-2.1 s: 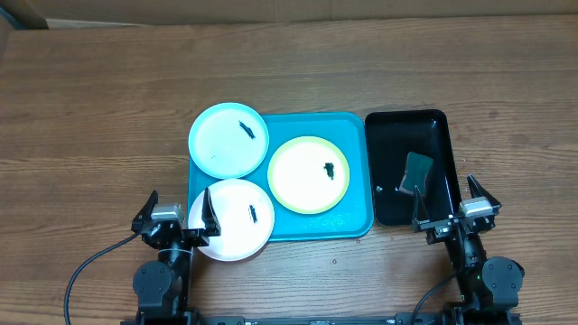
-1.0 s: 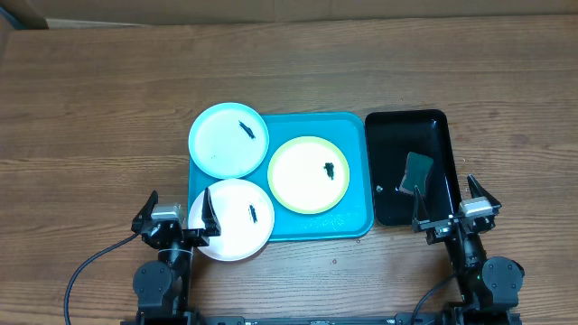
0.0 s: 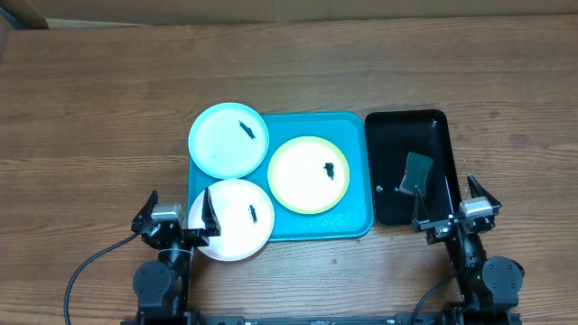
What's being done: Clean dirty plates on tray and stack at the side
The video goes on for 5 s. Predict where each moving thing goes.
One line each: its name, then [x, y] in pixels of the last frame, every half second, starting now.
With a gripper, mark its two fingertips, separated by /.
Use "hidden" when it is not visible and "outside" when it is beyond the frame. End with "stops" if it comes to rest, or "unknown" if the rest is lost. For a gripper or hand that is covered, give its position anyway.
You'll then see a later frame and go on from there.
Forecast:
robot's left gripper: [156, 193]/[205, 190] [156, 193]/[205, 190] [172, 209]/[220, 211] [198, 200]/[244, 193] [235, 170]/[236, 170] [238, 163]/[258, 160] [251, 176]/[269, 175] [260, 166]/[276, 166] [250, 162]/[267, 160] [266, 163]/[286, 162] [262, 174]/[276, 172]
robot's right gripper: [418, 188]/[469, 178] [418, 188]/[469, 178] [418, 188]/[469, 178] [418, 188]/[469, 178] [418, 188]/[469, 178] [418, 188]/[469, 178] [411, 189]/[459, 177] [427, 179]/[476, 171] [416, 139]/[461, 147] [409, 153]/[450, 164] [402, 172]/[439, 183]

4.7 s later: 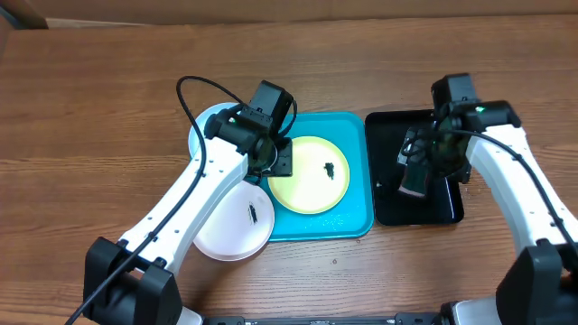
robot's left gripper: [264, 166]/[286, 164] [263, 173]/[276, 172] [264, 180]/[276, 178] [261, 177]/[267, 176] stops
robot's right gripper: [405, 162]/[444, 173] [401, 172]/[438, 183] [401, 172]/[438, 182] [400, 172]/[438, 182] [400, 172]/[438, 182] [403, 171]/[436, 179] [407, 168]/[434, 175] [419, 178]/[420, 179] [404, 184]/[431, 190] [412, 194]/[417, 195] [398, 172]/[433, 177]

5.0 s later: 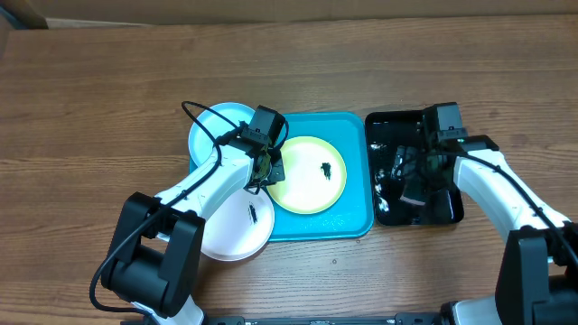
robot's right gripper: [398, 172]/[433, 177] [405, 180]/[422, 182] [402, 168]/[431, 172] [409, 169]/[423, 171] [414, 172]/[418, 173] [410, 184]/[414, 184] [399, 187]/[430, 193] [408, 199]/[411, 199] [392, 162]/[434, 170] [404, 172]/[429, 177] [402, 188]/[427, 194]

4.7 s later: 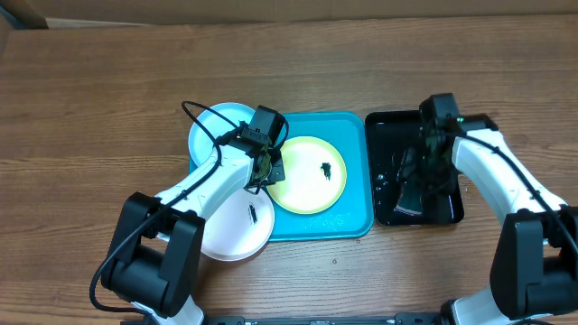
green sponge: [413, 193] [413, 194] [415, 192] [415, 192] [415, 193] [418, 179] [421, 165] [420, 164] [417, 169] stops
robot's right gripper: [403, 182]/[430, 189] [401, 188]/[425, 194] [403, 186]/[425, 191] [404, 189]/[425, 194] [412, 194]/[417, 194] [420, 156]/[421, 156] [421, 156]/[421, 156] [415, 172]/[416, 172] [414, 163]/[414, 163] [413, 149]/[414, 149] [411, 172]/[412, 172]

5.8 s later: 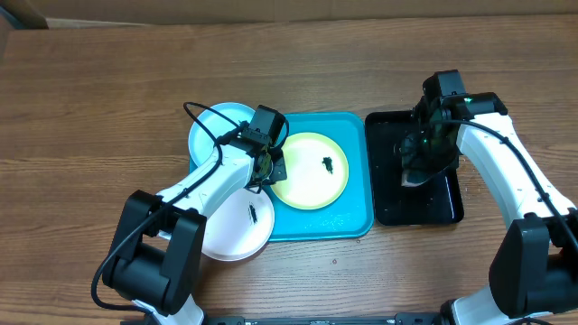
green sponge: [416, 169] [415, 169] [410, 174] [408, 183] [410, 176] [411, 163] [407, 156] [397, 140] [346, 149] [331, 157] [334, 159]
robot's right gripper: [413, 166]/[413, 166] [411, 165]/[411, 165] [403, 176]/[410, 176] [398, 182]/[414, 183] [407, 190]/[408, 190] [411, 163]/[411, 163] [414, 163]/[414, 163] [404, 148]/[404, 148] [341, 144]/[342, 144] [331, 155]/[331, 155] [339, 160]/[339, 160]

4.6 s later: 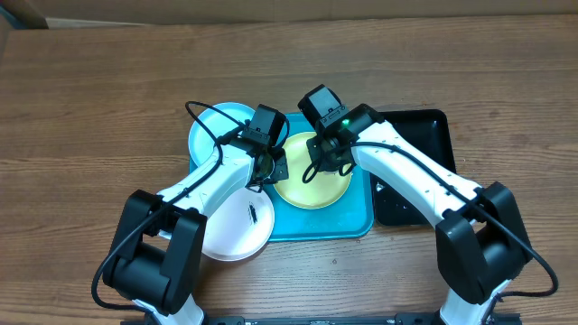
green sponge: [331, 158] [335, 159] [340, 161] [338, 161] [339, 163] [336, 164] [324, 164] [303, 155] [365, 147] [415, 143] [419, 151]
robot's right gripper: [332, 155]/[333, 155] [342, 159]/[343, 159] [343, 158]/[343, 158] [338, 157]/[338, 157] [340, 160]/[340, 160] [337, 164]/[337, 164] [315, 170]/[316, 170] [305, 158]/[305, 158] [374, 141]/[374, 141] [417, 150]/[417, 150] [407, 155]/[430, 158]

